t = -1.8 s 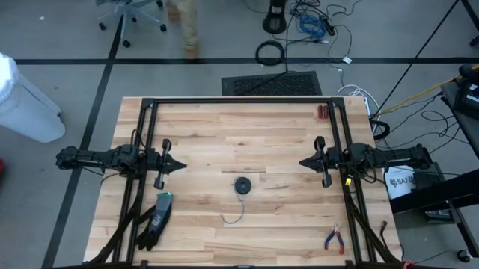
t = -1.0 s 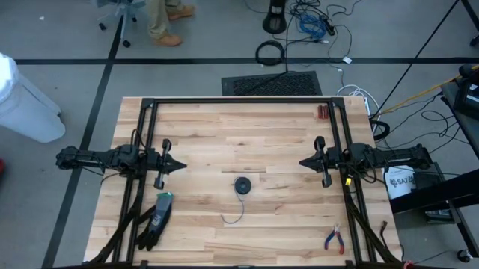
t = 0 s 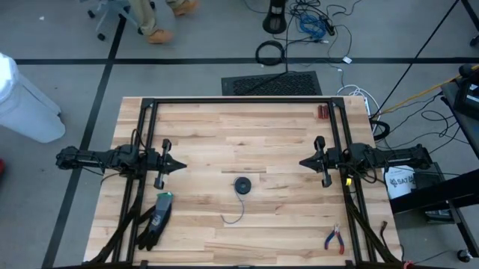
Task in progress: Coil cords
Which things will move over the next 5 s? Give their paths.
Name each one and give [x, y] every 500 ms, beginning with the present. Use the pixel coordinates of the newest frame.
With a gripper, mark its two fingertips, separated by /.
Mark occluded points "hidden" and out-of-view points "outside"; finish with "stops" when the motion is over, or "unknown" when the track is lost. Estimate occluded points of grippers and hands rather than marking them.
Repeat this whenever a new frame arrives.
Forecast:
robot's left gripper: [187, 167]/[187, 167] [188, 167]/[187, 167] [188, 166]/[188, 167] [187, 166]/[187, 166] [186, 162]/[186, 163] [184, 152]/[184, 152] [204, 178]/[204, 178] [212, 201]/[212, 201] [219, 209]/[219, 209] stops
robot's right gripper: [298, 163]/[298, 163] [298, 163]/[298, 163] [312, 150]/[312, 150] [309, 131]/[309, 131] [278, 159]/[278, 159] [278, 181]/[278, 181] [264, 194]/[264, 194] [255, 204]/[255, 198] [256, 201]/[255, 192] [251, 195]/[250, 187] [252, 192]/[250, 187]

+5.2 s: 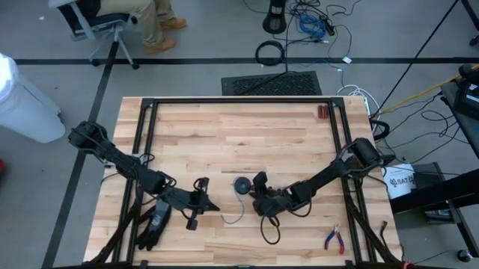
black spool of blue wire: [242, 185] [242, 185] [241, 186] [240, 189] [242, 191] [244, 193] [246, 195] [247, 198] [247, 200] stops
robot's left gripper: [219, 210]/[219, 210] [219, 210]/[219, 210] [219, 210]/[219, 210] [219, 210]/[219, 210] [220, 210]/[220, 210] [223, 210]/[223, 210] [227, 213]/[227, 214] [231, 206]/[230, 215] [239, 202]/[238, 212] [240, 197]/[240, 206] [241, 193]/[241, 202]
robot's right gripper: [249, 192]/[248, 187] [249, 189]/[248, 185] [246, 187]/[246, 186] [245, 188]/[245, 188] [246, 192]/[246, 192] [250, 189]/[250, 189] [253, 192]/[253, 192] [253, 196]/[253, 196] stops

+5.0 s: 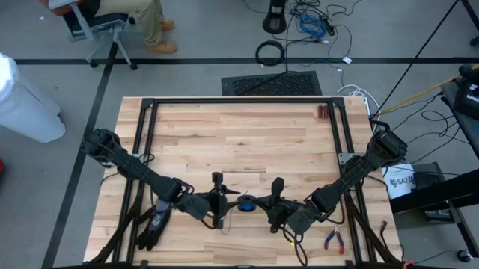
robot's left gripper: [241, 193]/[241, 202] [241, 193]/[241, 201] [241, 198]/[241, 199] [241, 198]/[241, 199] [242, 203]/[242, 203] [240, 201]/[240, 201] [240, 201]/[240, 201] [240, 202]/[240, 203] [240, 203]/[240, 203] [239, 203]/[239, 203] [239, 196]/[239, 196]
robot's right gripper: [253, 200]/[253, 200] [252, 200]/[252, 200] [252, 200]/[252, 200] [253, 200]/[253, 199] [261, 202]/[262, 197] [263, 215]/[265, 207] [255, 212]/[257, 204] [257, 212]/[259, 205] [256, 211]/[259, 204] [258, 209]/[258, 209] [256, 216]/[256, 216]

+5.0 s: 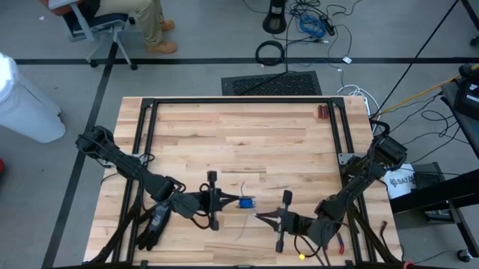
black spool of blue wire: [245, 203] [246, 200] [247, 197] [248, 194] [245, 205] [242, 216] [239, 223] [238, 221] [233, 218] stops
robot's left gripper: [239, 196]/[239, 196] [238, 190]/[238, 190] [239, 190]/[239, 190] [240, 190]/[240, 190] [239, 200]/[239, 200] [235, 211]/[235, 211] [232, 217]/[232, 217] [230, 215]/[230, 215] [225, 211]/[225, 211] stops
robot's right gripper: [256, 216]/[256, 216] [250, 210]/[250, 210] [245, 211]/[245, 211] [245, 213]/[245, 213] [247, 212]/[247, 212] [250, 209]/[250, 209] [251, 209]/[251, 209] [260, 209]/[260, 209] [262, 213]/[263, 211] [255, 216]/[256, 211] [244, 219]/[245, 211]

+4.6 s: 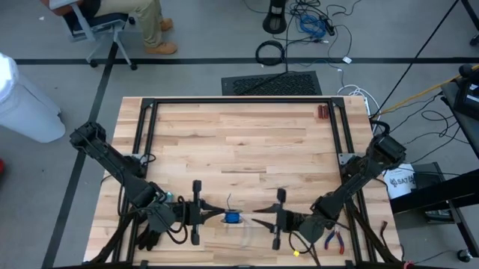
black spool of blue wire: [232, 217] [232, 217] [232, 217] [232, 217] [232, 218] [232, 218] [232, 216] [230, 205] [230, 199] [231, 203] [229, 210]
robot's left gripper: [225, 211]/[225, 211] [225, 211]/[225, 211] [225, 211]/[225, 211] [225, 211]/[225, 211] [225, 212]/[225, 212] [225, 212]/[225, 212] [224, 211]/[224, 211] [223, 197]/[223, 197] [223, 193]/[223, 193] [222, 199]/[222, 199] [222, 205]/[222, 205]
robot's right gripper: [251, 218]/[252, 211] [244, 219]/[245, 211] [243, 217]/[244, 208] [242, 213]/[243, 207] [239, 214]/[240, 208] [240, 211]/[240, 210] [243, 217]/[243, 217] [243, 222]/[243, 222] [226, 230]/[226, 230] [233, 223]/[233, 222] [249, 240]/[249, 235]

